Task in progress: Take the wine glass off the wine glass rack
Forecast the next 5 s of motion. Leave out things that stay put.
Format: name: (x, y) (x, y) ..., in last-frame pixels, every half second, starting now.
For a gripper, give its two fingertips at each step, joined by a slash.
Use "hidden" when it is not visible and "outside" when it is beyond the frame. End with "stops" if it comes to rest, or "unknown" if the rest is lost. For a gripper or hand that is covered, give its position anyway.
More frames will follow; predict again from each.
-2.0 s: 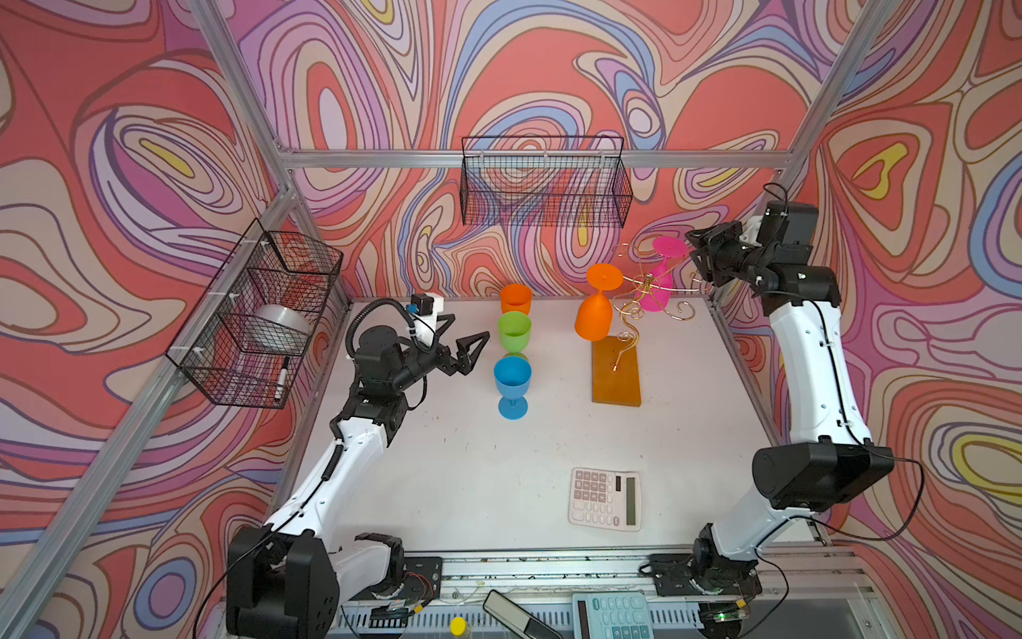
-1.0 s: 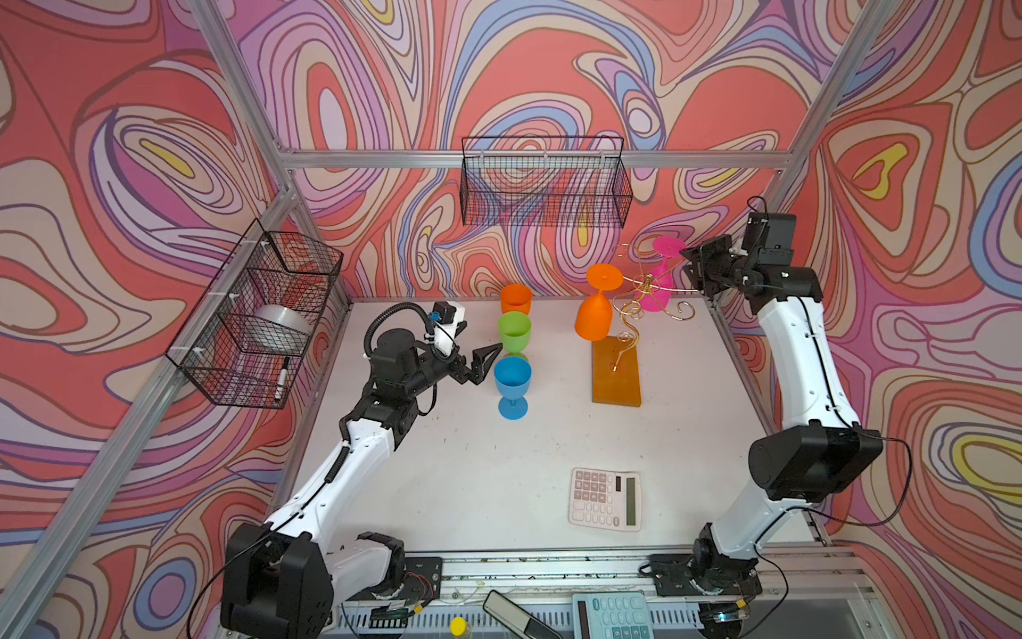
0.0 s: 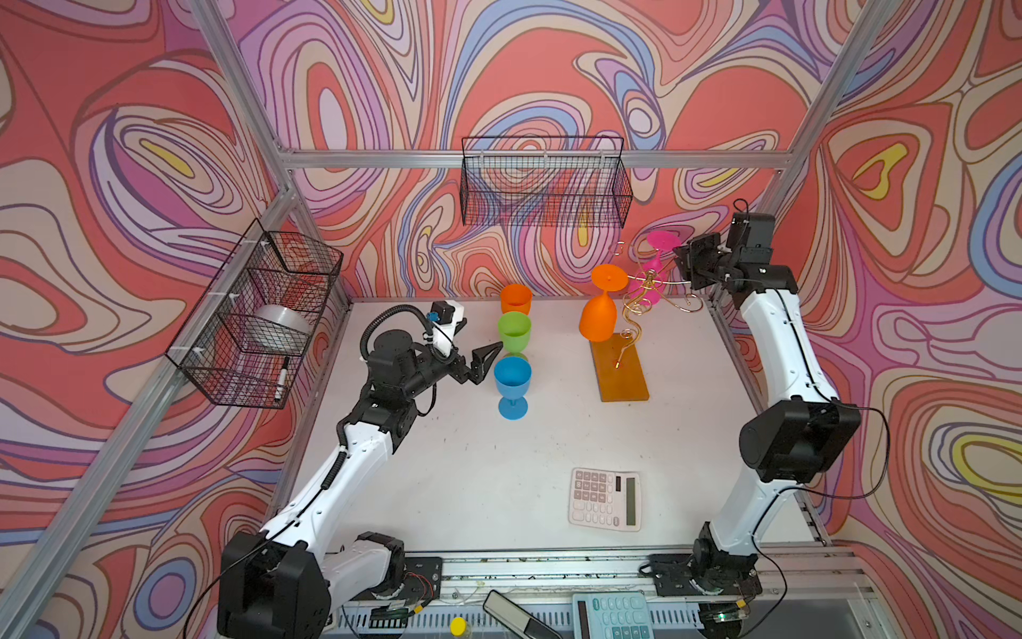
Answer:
robot's right gripper: (675, 249)/(676, 257) (674, 247)/(674, 255) (671, 243)/(671, 251) (671, 241)/(671, 250) (665, 244)/(666, 254) (663, 238)/(663, 248) (666, 239)/(666, 240) (667, 238)/(667, 238) (672, 240)/(672, 240) stops

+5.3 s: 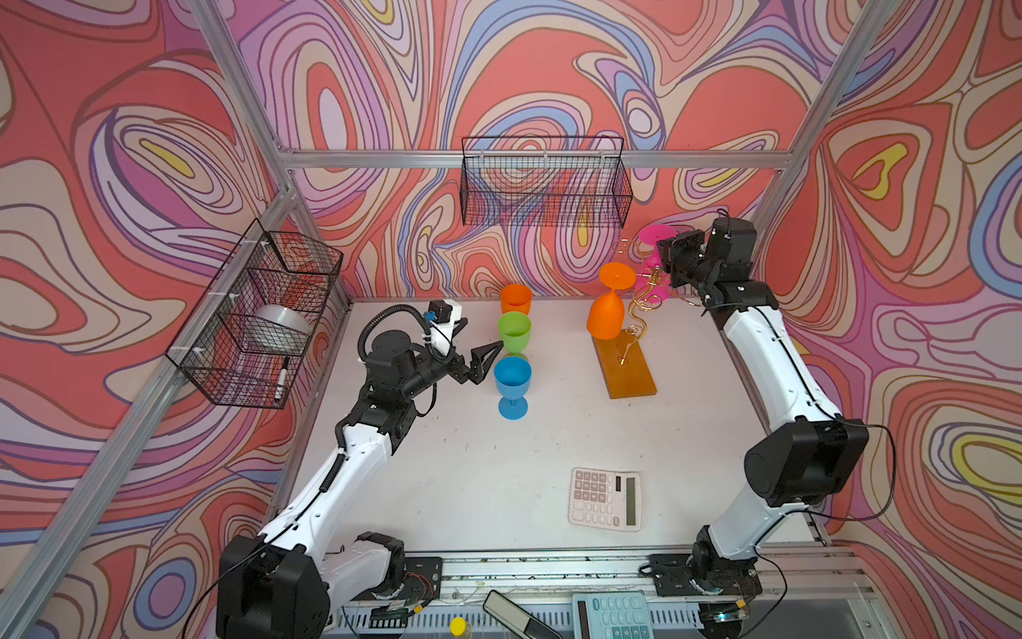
pink wine glass: (653, 272) (652, 261) (653, 250) (657, 241) (676, 241) (698, 236) (732, 225) (709, 208) (638, 196) (570, 209) (526, 241)
robot's left gripper: (468, 321)/(501, 343) (469, 321)/(501, 344) (469, 321)/(501, 344) (469, 321)/(501, 344) (469, 322)/(501, 344) (469, 322)/(501, 344) (469, 322)/(502, 344) (470, 323)/(502, 344) (460, 319)/(492, 334) (407, 307)/(442, 309) (372, 308)/(402, 296)
robot's right gripper: (661, 242)/(661, 242) (650, 239)/(650, 239) (651, 224)/(651, 224) (667, 217)/(667, 217) (683, 220)/(683, 220) (705, 214)/(705, 214) (740, 211)/(740, 211) (711, 206)/(711, 206) (617, 207)/(617, 207) (511, 262)/(511, 262) (478, 303)/(478, 303)

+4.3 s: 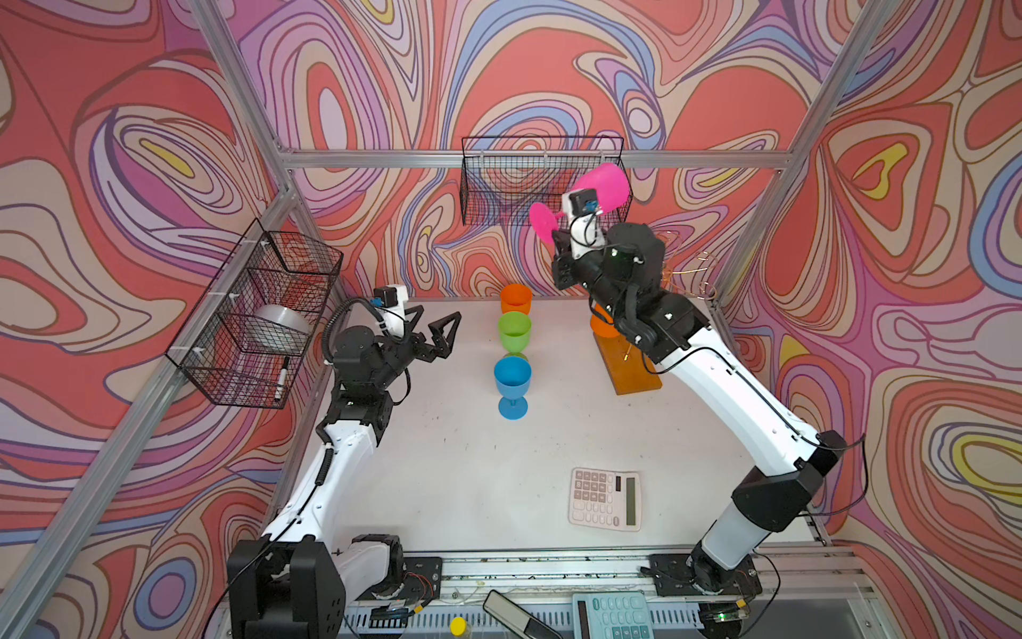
pink wine glass: (588, 196) (544, 228) (500, 260) (463, 282) (455, 277) stops
robot's left gripper: (424, 308)/(458, 315) (379, 309)/(413, 301) (368, 302)/(389, 284) (390, 319)/(400, 296) (414, 327)/(420, 301) (428, 331)/(431, 309) (432, 329)/(433, 315) (435, 328)/(436, 317) stops
robot's right gripper: (554, 233)/(554, 233) (494, 288)/(494, 288) (470, 330)/(470, 330) (462, 335)/(462, 335) (455, 332)/(455, 332) (454, 327)/(454, 327) (453, 328)/(453, 328) (452, 330)/(452, 330) (451, 332)/(451, 332) (450, 333)/(454, 324) (455, 328)/(475, 296)

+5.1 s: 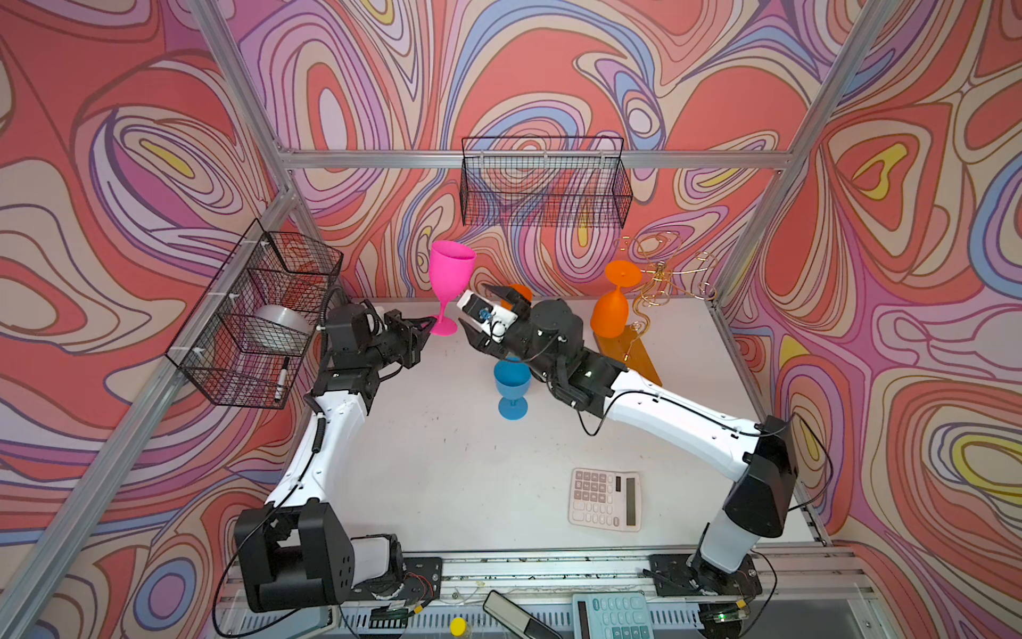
pink wine glass: (450, 278) (460, 297) (464, 308) (466, 315) (466, 318) (466, 319) (466, 321) (464, 331) (461, 353) (470, 377) (471, 382)
robot's left gripper: (435, 322)/(435, 321) (440, 335)/(441, 334) (442, 346)/(442, 346) (441, 347)/(441, 346) (439, 349)/(439, 348) (438, 347)/(439, 346) (433, 354)/(440, 341) (393, 356)/(418, 329) (389, 363)/(415, 334) (393, 368)/(418, 339) (400, 371)/(423, 342)
robot's right gripper: (462, 318)/(484, 287) (492, 273)/(516, 250) (477, 304)/(491, 285) (470, 311)/(480, 296) (464, 321)/(471, 310) (464, 319)/(465, 316) (463, 323)/(463, 323) (457, 339)/(457, 339) (454, 362)/(454, 362) (457, 387)/(457, 387) (459, 390)/(459, 390)

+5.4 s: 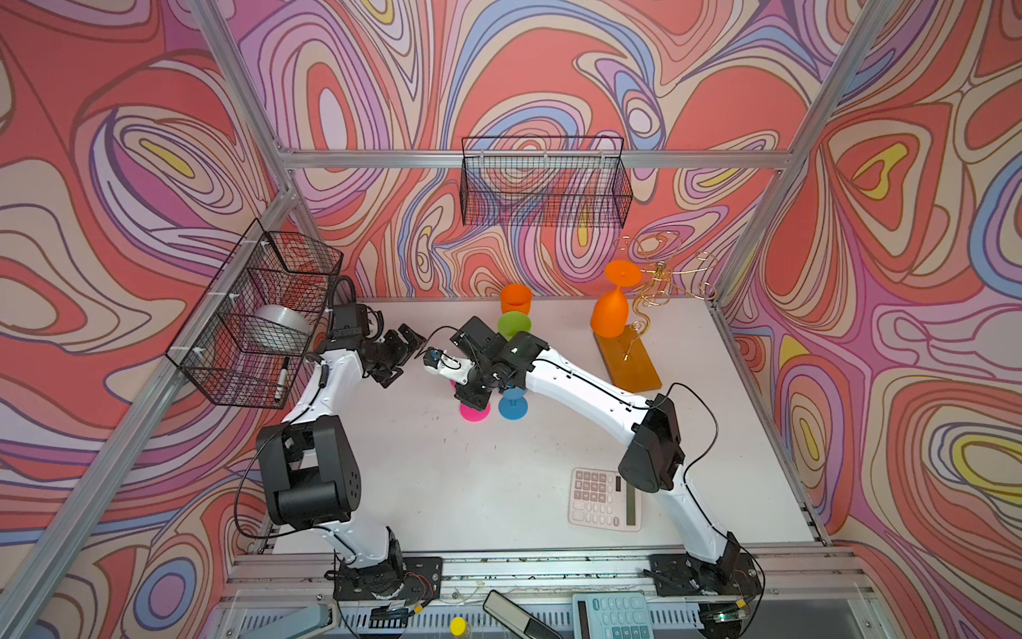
robot's left gripper: (403, 370)/(425, 341) (405, 369)/(426, 341) (405, 368)/(427, 339) (399, 352)/(422, 325) (418, 328)/(444, 308) (506, 325)/(533, 317) (571, 301)/(589, 287) (604, 305)/(613, 293) (607, 294)/(614, 283) (613, 286)/(619, 275) (618, 283)/(624, 274)
robot's right gripper: (460, 394)/(460, 394) (460, 396)/(460, 396) (453, 399)/(459, 384) (450, 356)/(466, 329) (534, 266)/(561, 258) (617, 249)/(640, 258) (676, 275)/(695, 289) (668, 310)/(688, 322) (664, 316)/(681, 326) stops

